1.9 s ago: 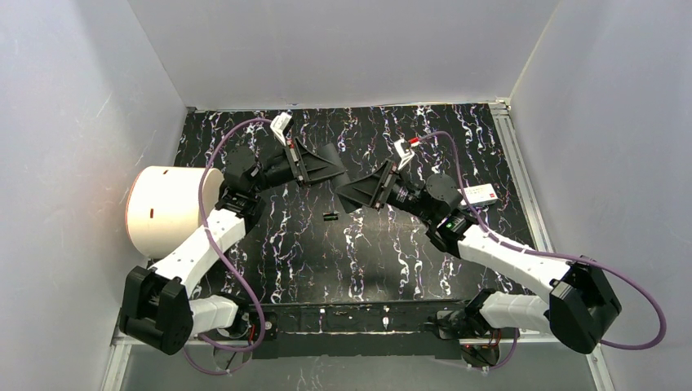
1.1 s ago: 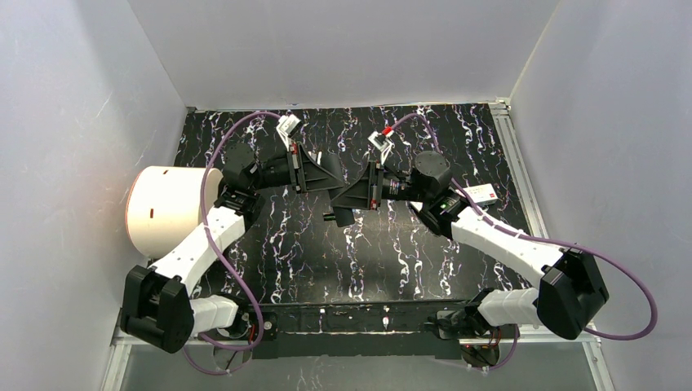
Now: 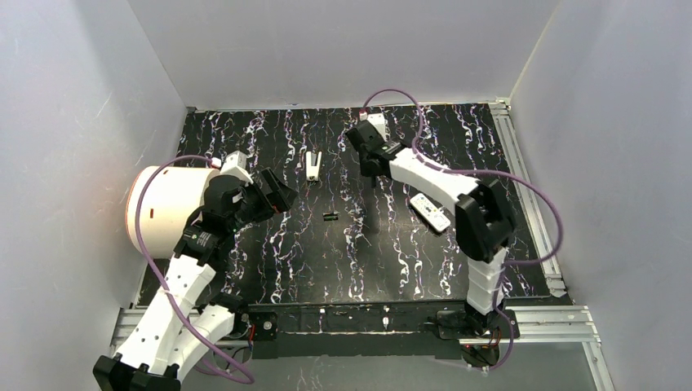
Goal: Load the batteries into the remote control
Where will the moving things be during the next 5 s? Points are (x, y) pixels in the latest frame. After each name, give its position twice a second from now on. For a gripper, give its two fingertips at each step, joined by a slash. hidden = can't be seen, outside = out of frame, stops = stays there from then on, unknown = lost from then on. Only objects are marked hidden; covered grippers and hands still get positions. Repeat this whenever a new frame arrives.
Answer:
black remote control: (371, 166) (379, 172) (382, 172) stops
white and grey remote control: (429, 213) (429, 213) (429, 213) (429, 213) (429, 213) (423, 227) (424, 233) (424, 234) (424, 234) (406, 220) (384, 202)
robot's left gripper: (270, 202)/(296, 191) (271, 208)/(297, 198) (276, 211)/(301, 200) (275, 215)/(299, 204) (284, 212)/(307, 202) (292, 213)/(314, 204) (296, 212)/(318, 203) (296, 215)/(317, 206) (295, 215)/(317, 207) (295, 215)/(317, 207) (311, 214)/(329, 208)
robot's right gripper: (371, 169)/(375, 169) (394, 175)/(397, 174) (391, 178)/(398, 175) (383, 186)/(399, 183) (433, 196)/(436, 197) (418, 215)/(422, 215) (421, 209)/(446, 215) (426, 215)/(445, 238) (420, 225)/(436, 249) (426, 228)/(437, 241) (376, 194)/(388, 199)

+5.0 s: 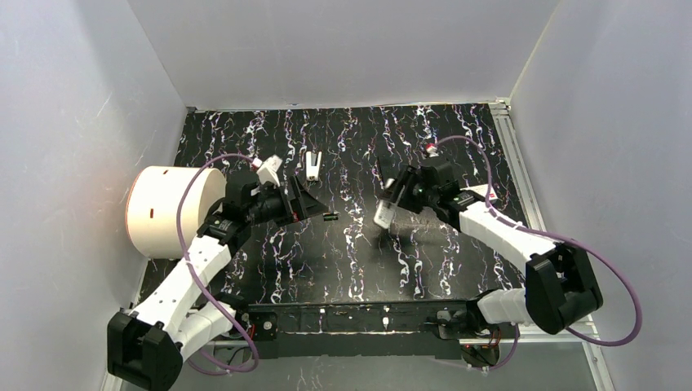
white and grey remote control: (387, 204) (347, 178) (344, 178) (341, 178) (331, 163) (324, 149) (324, 150) (323, 151) (327, 154) (328, 173) (327, 182)
grey battery cover: hidden hidden hidden hidden hidden (332, 167) (334, 167) (336, 166) (342, 166) (343, 180) (343, 188)
robot's left gripper: (308, 214)/(327, 208) (334, 200)/(344, 196) (348, 193)/(350, 187) (349, 192)/(349, 189) (342, 179)/(346, 176) (335, 161)/(337, 153) (336, 163)/(338, 153) (334, 164)/(336, 153) (313, 166)/(327, 154) (318, 174)/(324, 169) (319, 184)/(321, 183)
robot's right gripper: (380, 195)/(393, 202) (343, 169)/(344, 170) (338, 168)/(334, 169) (335, 170)/(331, 171) (350, 164)/(361, 163) (326, 191)/(344, 175) (327, 172)/(340, 164) (324, 170)/(330, 166) (341, 161)/(344, 160) (340, 181)/(340, 181) (343, 190)/(343, 190)

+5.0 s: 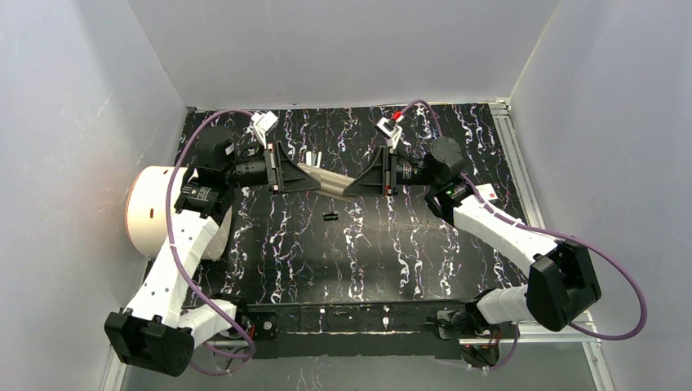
white and grey remote control: (327, 183) (328, 186) (329, 192) (330, 195) (329, 207) (328, 232) (330, 246) stops
grey battery cover: (343, 189) (344, 192) (345, 197) (346, 200) (345, 211) (342, 233) (343, 247) stops
robot's left gripper: (319, 184)/(320, 183) (318, 188)/(321, 186) (318, 191)/(320, 190) (319, 194)/(321, 194) (318, 193)/(319, 192) (319, 232)/(323, 230) (320, 244)/(324, 242) stops
robot's right gripper: (343, 191)/(343, 190) (345, 196)/(344, 195) (347, 201)/(347, 200) (348, 205)/(347, 205) (346, 196)/(351, 196) (351, 205)/(364, 210) (343, 239)/(354, 243) (342, 242)/(350, 244) (343, 240)/(346, 241) (342, 239)/(347, 241) (338, 238)/(344, 241)

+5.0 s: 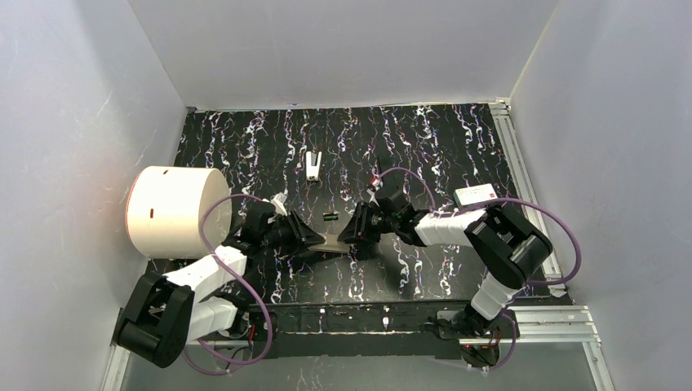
white and grey remote control: (325, 243) (324, 241) (324, 242) (324, 242) (324, 242) (322, 243) (320, 243) (337, 226) (334, 231) (333, 215) (329, 196)
grey battery cover: (338, 245) (337, 243) (337, 242) (337, 235) (364, 230) (361, 266) (353, 284) stops
robot's left gripper: (320, 243)/(324, 240) (318, 241)/(321, 238) (317, 241)/(321, 238) (317, 241)/(321, 238) (318, 240)/(322, 237) (316, 240)/(320, 238) (315, 238)/(319, 237) (332, 224)/(335, 226) (333, 231)/(333, 234) (326, 189)/(335, 199) (327, 170)/(332, 172)
robot's right gripper: (338, 238)/(344, 241) (337, 234)/(341, 238) (339, 234)/(343, 238) (344, 227)/(348, 231) (373, 218)/(378, 224) (391, 223)/(397, 225) (375, 220)/(391, 221) (351, 239)/(355, 223) (344, 253)/(343, 250) (331, 225)/(331, 221) (326, 216)/(326, 213)

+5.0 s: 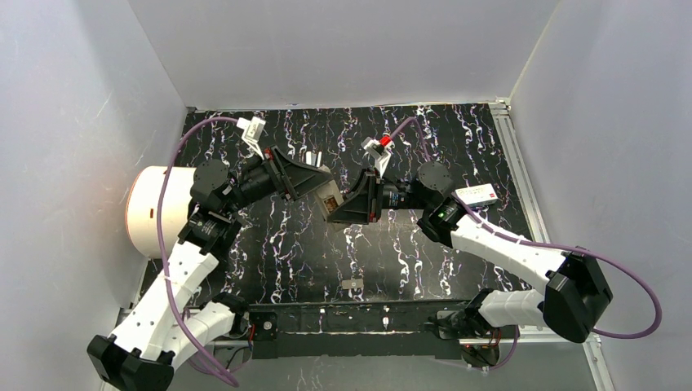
white and grey remote control: (329, 197) (330, 193) (332, 189) (330, 191) (300, 195) (291, 201) (285, 204) (279, 207) (276, 209) stops
robot's left gripper: (328, 170)/(332, 173) (330, 164)/(334, 164) (331, 163)/(333, 163) (332, 168)/(333, 169) (296, 173)/(300, 174) (289, 182)/(294, 183) (279, 188)/(284, 188) (275, 188)/(280, 188) (273, 192)/(279, 192) stops
robot's right gripper: (326, 216)/(326, 213) (325, 211)/(325, 209) (327, 205)/(326, 203) (326, 208)/(325, 205) (336, 181)/(346, 175) (345, 210)/(356, 213) (330, 211)/(342, 215) (330, 218)/(344, 222) (328, 216)/(343, 220) (323, 213)/(342, 217) (326, 217)/(341, 218)

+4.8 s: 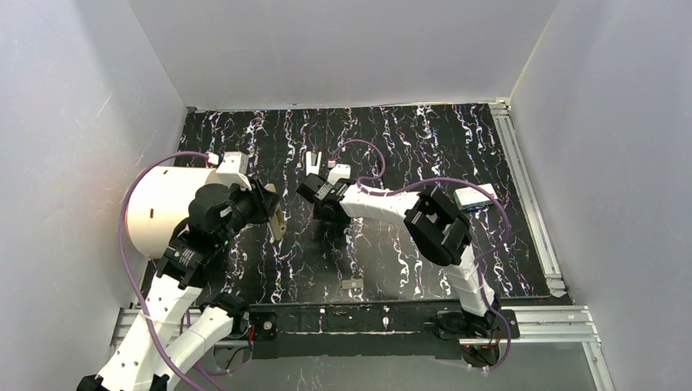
white and grey remote control: (275, 212) (274, 212) (274, 213) (274, 214) (276, 214) (276, 214) (277, 215) (295, 210) (334, 192) (353, 181) (357, 181)
robot's left gripper: (272, 193)/(277, 193) (271, 193)/(276, 193) (270, 196)/(276, 196) (271, 196)/(276, 196) (273, 196)/(278, 196) (273, 196)/(279, 196) (274, 196)/(279, 196) (290, 195)/(295, 195) (335, 173)/(338, 172) (353, 163)/(355, 161) (354, 165)/(355, 162)
robot's right gripper: (324, 216)/(341, 218) (330, 221)/(344, 217) (343, 236)/(356, 226) (327, 218)/(348, 218) (331, 213)/(349, 214) (336, 216)/(349, 216) (342, 221)/(344, 221) (355, 222)/(357, 222) (372, 184)/(374, 184) (365, 161)/(367, 161) (355, 172)/(356, 171)

